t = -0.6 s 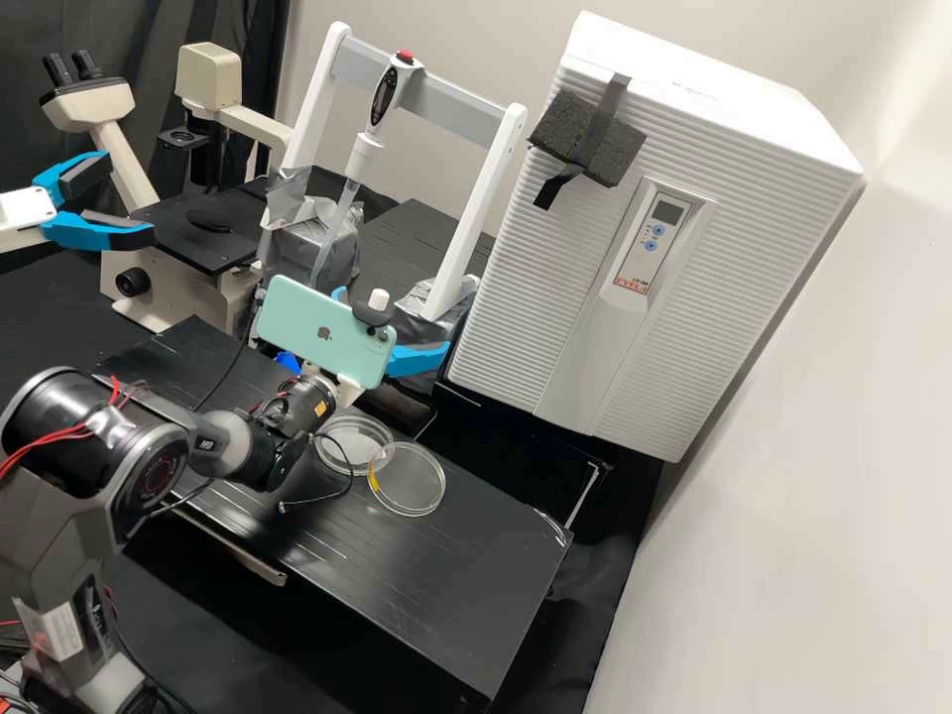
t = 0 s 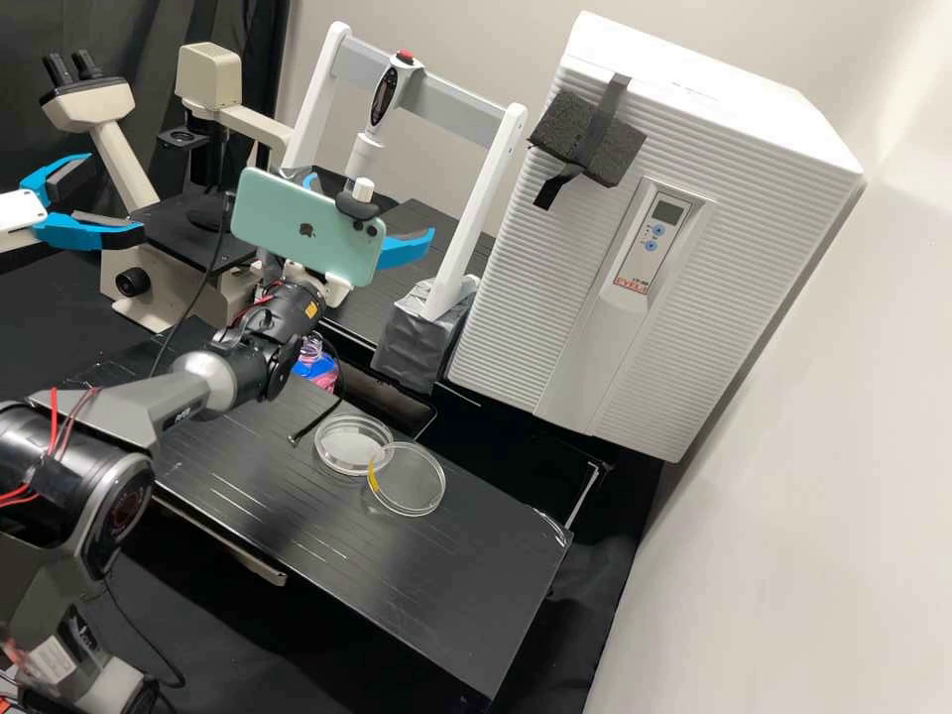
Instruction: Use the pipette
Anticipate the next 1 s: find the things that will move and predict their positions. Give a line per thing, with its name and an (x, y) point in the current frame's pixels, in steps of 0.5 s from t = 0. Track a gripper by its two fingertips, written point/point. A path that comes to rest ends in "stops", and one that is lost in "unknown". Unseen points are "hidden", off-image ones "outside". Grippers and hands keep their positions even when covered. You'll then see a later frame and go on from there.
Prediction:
robot's right gripper: (427, 234)/(318, 181) (417, 188)/(312, 130) (390, 164)/(358, 145)

